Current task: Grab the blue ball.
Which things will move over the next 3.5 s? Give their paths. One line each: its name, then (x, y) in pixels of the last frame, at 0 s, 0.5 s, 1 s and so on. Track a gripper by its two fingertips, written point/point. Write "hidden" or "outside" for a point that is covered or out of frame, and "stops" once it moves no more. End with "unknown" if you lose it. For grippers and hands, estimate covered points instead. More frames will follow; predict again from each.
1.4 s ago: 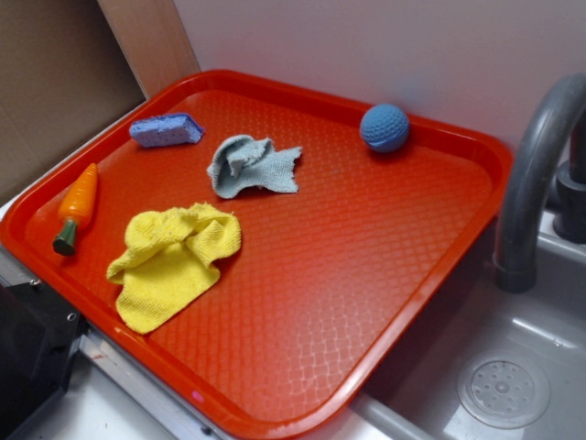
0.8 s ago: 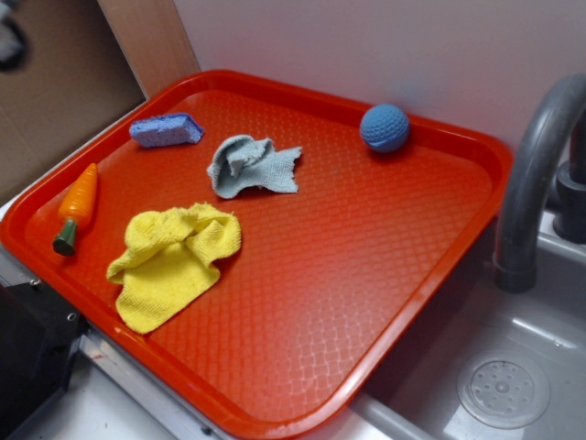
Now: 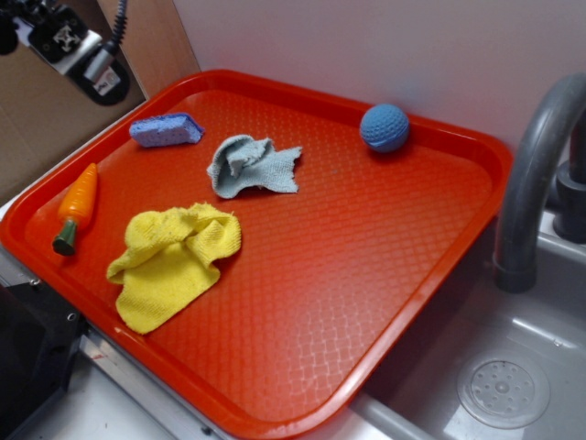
blue ball: (385, 128) (385, 128) (385, 128) (386, 129) (392, 129) (382, 123) (303, 99) (187, 52)
black robot gripper: (117, 97)/(64, 41) (272, 168)/(201, 110) (371, 189)/(293, 137) (403, 168)/(331, 128) (418, 180)/(346, 137) (396, 166)/(345, 128) (310, 136)/(267, 101) (187, 85)/(156, 54)

